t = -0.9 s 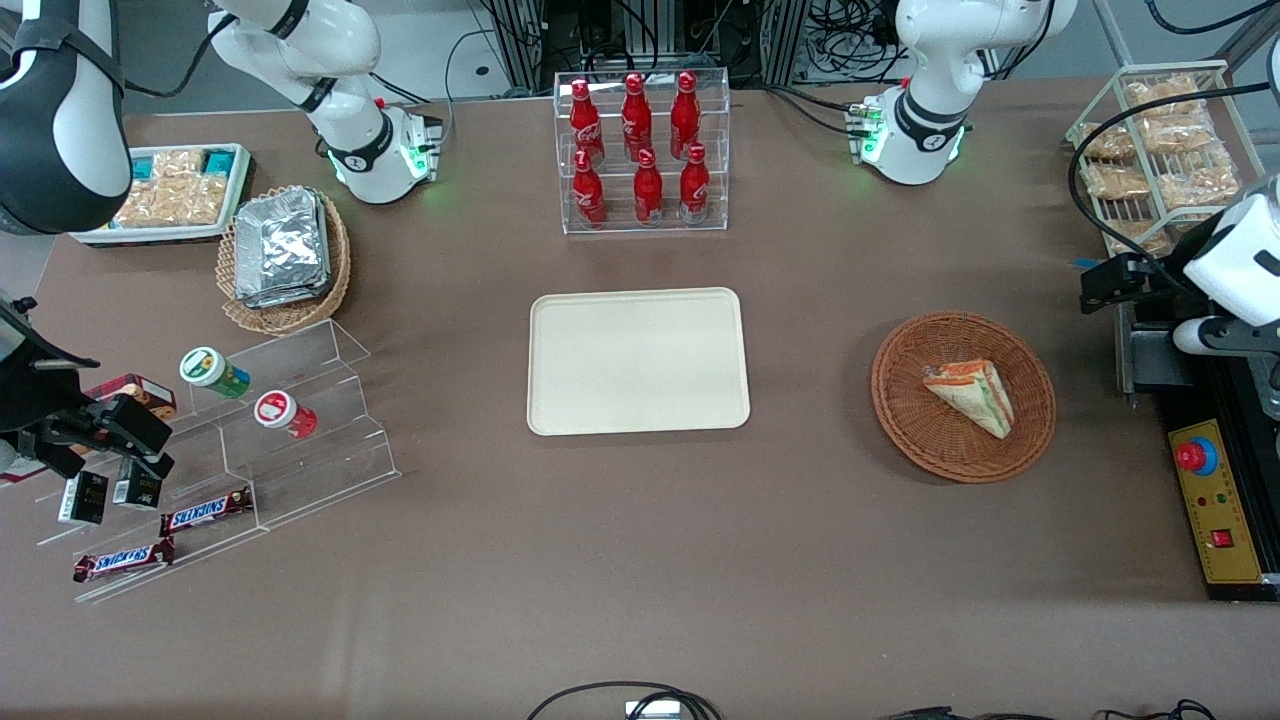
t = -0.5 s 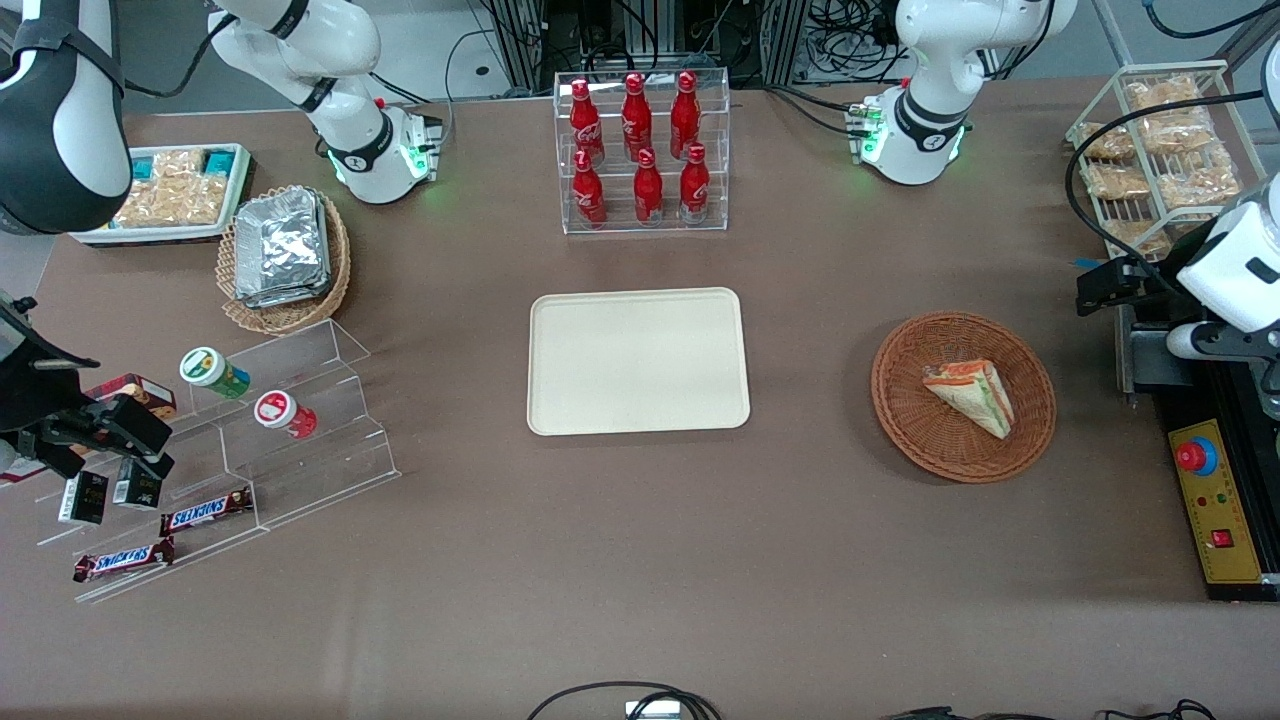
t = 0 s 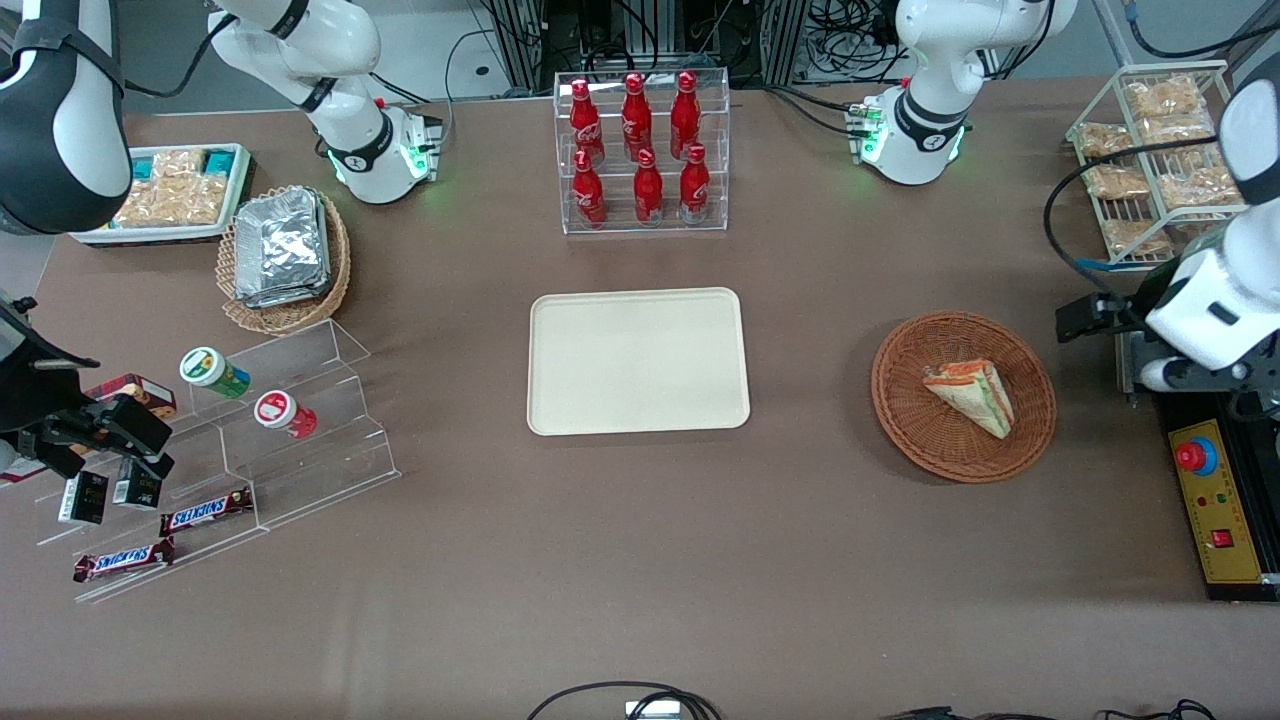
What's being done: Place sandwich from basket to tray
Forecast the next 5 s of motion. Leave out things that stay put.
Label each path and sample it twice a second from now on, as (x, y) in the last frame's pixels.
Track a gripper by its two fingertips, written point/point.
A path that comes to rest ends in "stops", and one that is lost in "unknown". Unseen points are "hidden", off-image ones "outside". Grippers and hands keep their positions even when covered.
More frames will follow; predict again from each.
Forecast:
wrapped triangular sandwich: (972, 396) (972, 396) (972, 396) (972, 396) (972, 396) (972, 396) (977, 395) (985, 394) (952, 390) (852, 383) (776, 365)
gripper: (1061, 338)/(1140, 335) (1009, 368)/(1073, 353) (986, 378)/(1036, 348) (979, 386)/(1019, 349) (968, 405)/(1001, 364) (958, 406)/(989, 366) (960, 398)/(975, 379) (986, 388)/(995, 379) (942, 372)/(954, 367) (836, 348)/(850, 347) (740, 332)/(752, 333)

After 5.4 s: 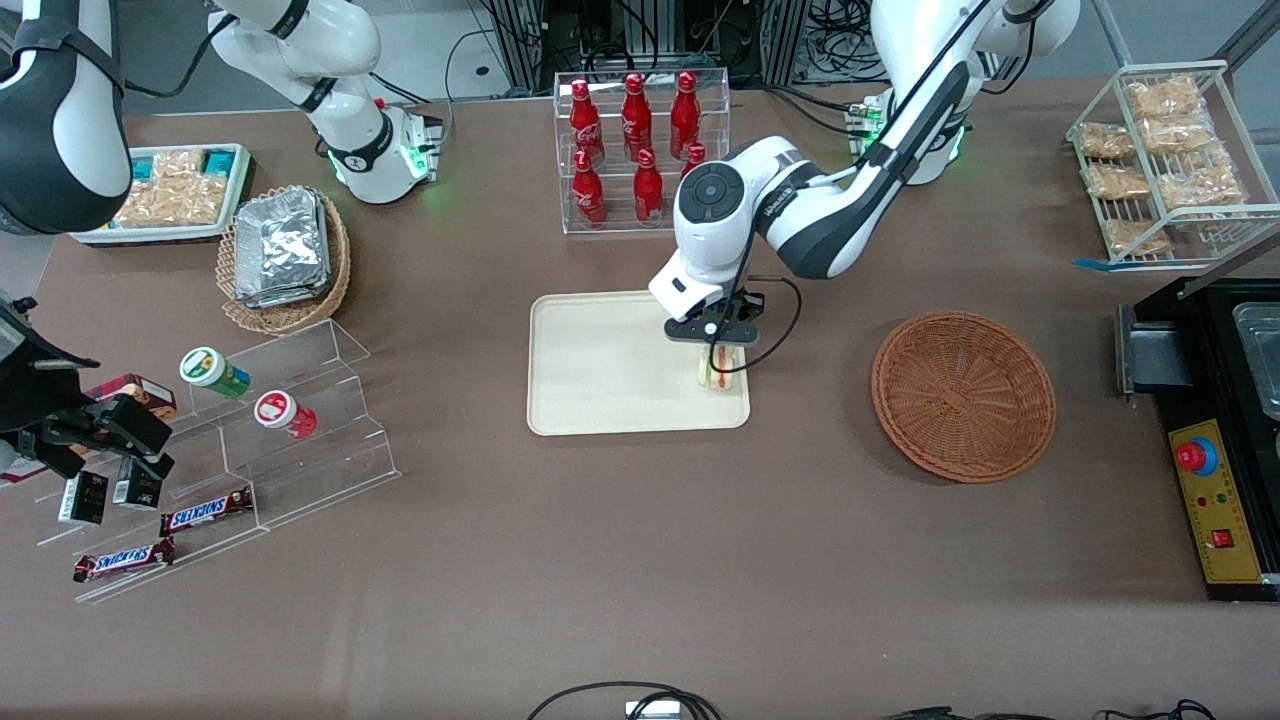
gripper: (713, 325)/(724, 326) (699, 318)/(711, 319) (699, 315)/(708, 316) (700, 318)/(711, 319) (686, 318)/(727, 319) (702, 349)/(755, 342) (791, 404)/(849, 381) (900, 412)/(965, 391) (1014, 374)/(1091, 364) (1061, 328)/(1144, 326) (1093, 320)/(1176, 320)

